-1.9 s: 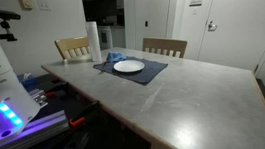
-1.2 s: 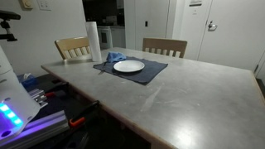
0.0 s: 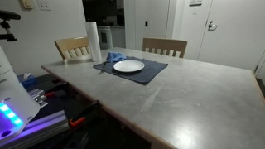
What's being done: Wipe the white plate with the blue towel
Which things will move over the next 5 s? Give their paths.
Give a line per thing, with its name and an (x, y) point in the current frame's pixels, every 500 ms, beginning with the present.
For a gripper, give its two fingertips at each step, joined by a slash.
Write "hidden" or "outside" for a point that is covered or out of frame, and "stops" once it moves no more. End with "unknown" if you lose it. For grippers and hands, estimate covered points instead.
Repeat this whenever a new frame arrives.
gripper: (112, 4)/(102, 2) (110, 16)/(100, 12) (108, 26)/(98, 21) (108, 27)/(98, 22) (108, 31)/(98, 26) (109, 39)/(100, 34) (115, 46)/(105, 42) (117, 52)/(108, 48) (118, 55)/(109, 51) (117, 56)/(108, 52) (116, 56)/(107, 52)

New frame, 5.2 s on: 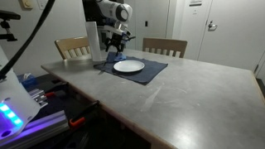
blue towel: (116, 57) (116, 57) (116, 57) (117, 56) (119, 52) (124, 49) (130, 47) (126, 53) (118, 59) (119, 61) (120, 61)
gripper: (116, 56)/(107, 52) (116, 58)/(107, 54) (113, 59)/(109, 57) (112, 56)/(111, 56) (113, 50)/(112, 50) (118, 43)/(118, 43) (124, 43)/(124, 43) (119, 48)/(119, 48) (110, 54)/(110, 53) (112, 56)/(111, 56) (112, 56)/(112, 55)

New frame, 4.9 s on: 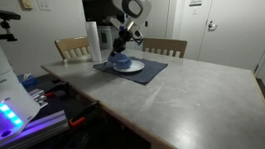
blue towel: (120, 61) (120, 61) (126, 62) (132, 64) (135, 65) (135, 64) (130, 63) (125, 66) (130, 66) (136, 65) (133, 64)
gripper: (112, 56)/(112, 55) (112, 56)/(112, 55) (116, 63)/(116, 62) (124, 68)/(124, 67) (132, 67)/(132, 67) (131, 66)/(131, 65) (122, 65)/(122, 64) (116, 67)/(116, 66) (122, 70)/(122, 70) (129, 69)/(129, 69) (126, 66)/(126, 66)

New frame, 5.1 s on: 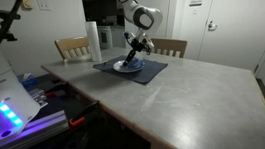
blue towel: (133, 64) (130, 63) (129, 64) (132, 65) (136, 64) (138, 63) (132, 63) (127, 65) (127, 67) (127, 66) (127, 64)
gripper: (125, 66)/(125, 66) (121, 65)/(121, 65) (120, 65)/(120, 65) (123, 68)/(123, 68) (131, 68)/(131, 68) (131, 66)/(131, 65) (124, 65)/(124, 64) (115, 68)/(115, 68) (119, 71)/(119, 71) (124, 69)/(124, 69) (122, 66)/(123, 66)

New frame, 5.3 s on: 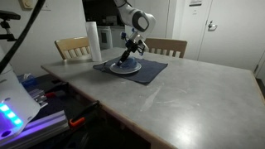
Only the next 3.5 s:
blue towel: (127, 63) (128, 62) (126, 60) (123, 60) (119, 59) (119, 58) (121, 57) (121, 57)
gripper: (118, 66)/(118, 66) (121, 62)/(121, 62) (122, 58)/(122, 57) (120, 49)/(120, 49) (111, 54)/(111, 54) (112, 61)/(112, 60) (116, 59)/(116, 58) (121, 57)/(119, 53)

